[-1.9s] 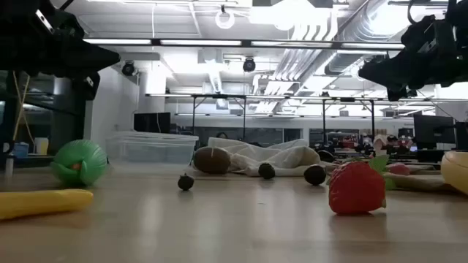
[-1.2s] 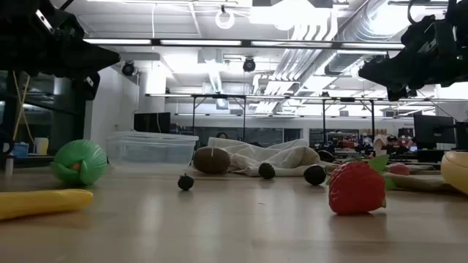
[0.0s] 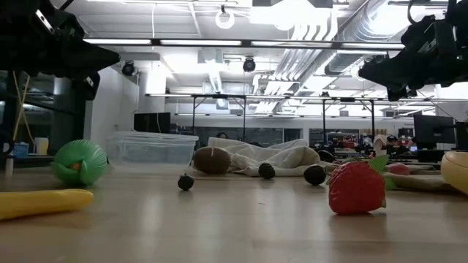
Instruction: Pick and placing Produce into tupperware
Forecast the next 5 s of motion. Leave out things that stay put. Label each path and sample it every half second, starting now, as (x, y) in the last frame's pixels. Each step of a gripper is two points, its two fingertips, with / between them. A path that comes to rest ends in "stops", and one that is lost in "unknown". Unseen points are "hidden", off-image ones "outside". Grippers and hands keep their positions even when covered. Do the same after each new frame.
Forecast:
robot's right gripper: (358, 75)/(358, 75) (358, 75)/(358, 75) (358, 75)/(358, 75) (358, 57)/(358, 57) (356, 60)/(356, 60) (369, 18)/(369, 18) (353, 30)/(354, 31) (331, 62)/(345, 67) (330, 105)/(342, 107) (330, 132)/(342, 133) (332, 139)/(344, 139)

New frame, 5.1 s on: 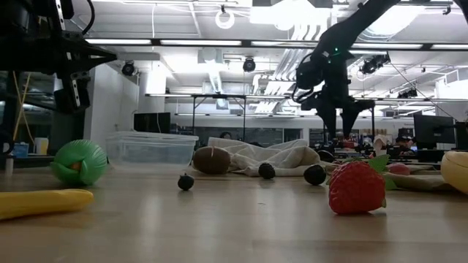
small dark red grape: (337, 164) (337, 164) (337, 164) (337, 164) (337, 164) (337, 164) (337, 164) (337, 164) (331, 159) (296, 123) (262, 82)
robot's left gripper: (118, 59)/(118, 59) (118, 59)/(118, 59) (118, 59)/(118, 59) (118, 59)/(118, 59) (118, 59)/(118, 59) (118, 59)/(118, 59) (118, 59)/(118, 59) (118, 59)/(118, 59) (118, 59)/(118, 59) (120, 50)/(120, 50) (124, 43)/(124, 43)
robot's right gripper: (335, 137)/(347, 137) (342, 129)/(354, 129) (336, 138)/(349, 141) (331, 155)/(344, 157) (332, 163)/(345, 164) (330, 162)/(343, 164) (330, 166)/(343, 168) (332, 168)/(341, 169) (327, 165)/(334, 166) (295, 125)/(301, 128) (235, 59)/(239, 65)

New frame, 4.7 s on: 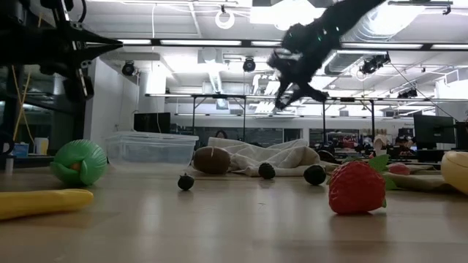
small dark red grape: (280, 105) (250, 66) (220, 27) (206, 7) (204, 3) (204, 2) (204, 1) hidden hidden hidden hidden
robot's left gripper: (123, 45)/(123, 45) (123, 37)/(123, 37) (129, 22)/(129, 21) (183, 16)/(182, 10) (203, 5)/outside (203, 3)/outside (203, 3)/outside (209, 3)/outside outside outside outside
robot's right gripper: (273, 103)/(278, 106) (215, 28)/(218, 36) (204, 13)/(208, 21) (201, 4)/(204, 13) outside/(201, 5) outside/(201, 3) stops

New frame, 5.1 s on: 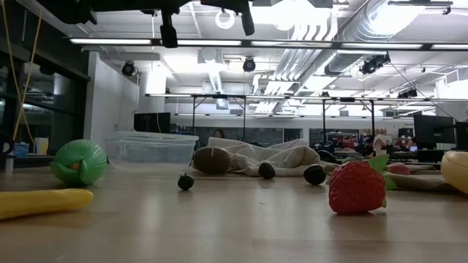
small dark red grape: hidden hidden hidden hidden (185, 7) (159, 13) (155, 25) (160, 69) (161, 104) (159, 126) (154, 140)
robot's left gripper: outside outside outside outside (187, 5)/(187, 5) (152, 14)/(152, 14) (142, 23)/(142, 23) (150, 75)/(150, 75) (146, 106)/(146, 106) (149, 129)/(149, 129) (141, 141)/(142, 141)
robot's right gripper: outside/(201, 1) outside/(201, 2) outside/(203, 9) outside outside (267, 10)/(275, 25) (288, 66)/(299, 81) (298, 77)/(309, 93) stops

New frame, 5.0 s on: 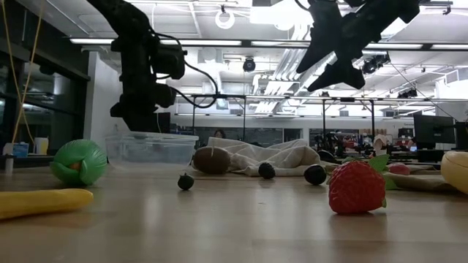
small dark red grape: (154, 140) (154, 161) stops
pinkish red toy fruit: (397, 170) (397, 170) (397, 170) (397, 170) (397, 170) (397, 170) (397, 170) (397, 170) (397, 170) (398, 170) (377, 155)
robot's left gripper: (141, 141)/(142, 141) (145, 141)/(149, 139) (144, 113)/(144, 113) (138, 64)/(138, 64) (141, 39)/(142, 38) (135, 34)/(135, 33) stops
robot's right gripper: (297, 74)/(308, 91) (297, 72)/(307, 89) (311, 36)/(318, 55) (379, 66)/(387, 80) (404, 118)/(414, 123) (389, 138)/(400, 140) (398, 153)/(413, 155) (393, 160)/(405, 160) (387, 175)/(399, 174) (392, 175)/(399, 174) (397, 175)/(401, 175)

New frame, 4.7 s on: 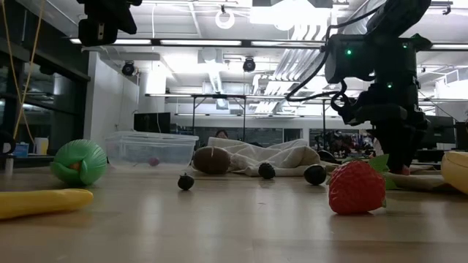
pinkish red toy fruit: (398, 170) (363, 144) (327, 118) hidden hidden hidden hidden hidden hidden hidden hidden
robot's left gripper: (136, 35)/(136, 35) (136, 35)/(137, 35) (137, 35)/(137, 34) (172, 8)/(172, 8) outside outside outside outside outside outside outside
robot's right gripper: (396, 175)/(402, 174) (395, 175)/(400, 174) (332, 129)/(337, 132) (260, 39)/(264, 47) outside outside outside outside outside stops

